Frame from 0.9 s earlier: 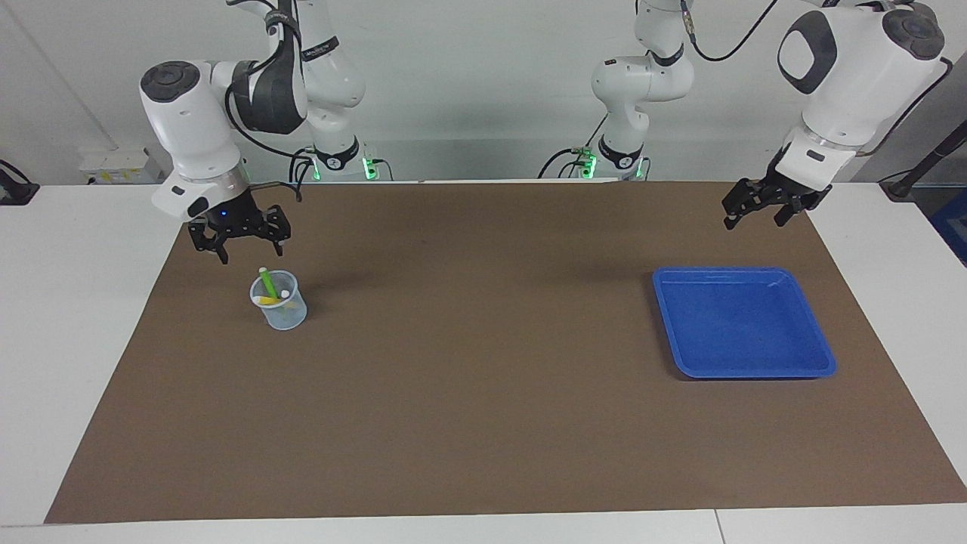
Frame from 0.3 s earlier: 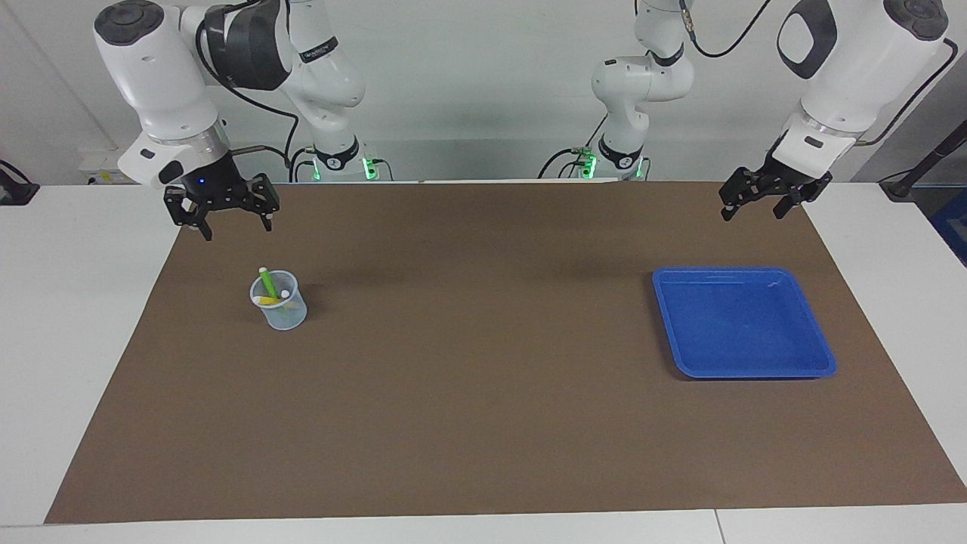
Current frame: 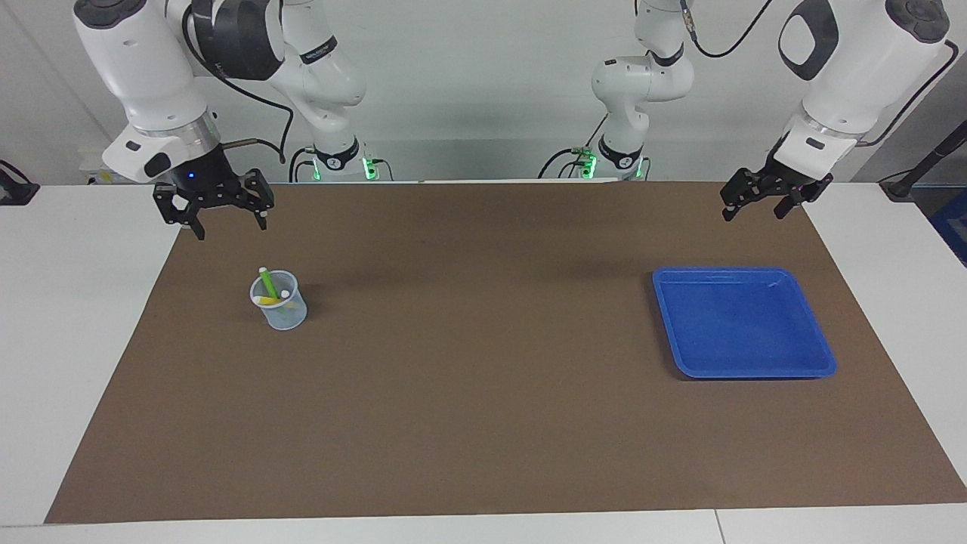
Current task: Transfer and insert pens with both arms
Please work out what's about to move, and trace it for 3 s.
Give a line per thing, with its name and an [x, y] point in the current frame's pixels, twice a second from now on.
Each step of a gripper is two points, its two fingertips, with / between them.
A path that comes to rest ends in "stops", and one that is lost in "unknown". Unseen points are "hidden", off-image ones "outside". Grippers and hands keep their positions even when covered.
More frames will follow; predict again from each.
robot's right gripper: [205, 236]/[262, 227] [191, 234]/[249, 225] [191, 235]/[248, 227] [184, 226]/[243, 218] [190, 221]/[248, 214] stops

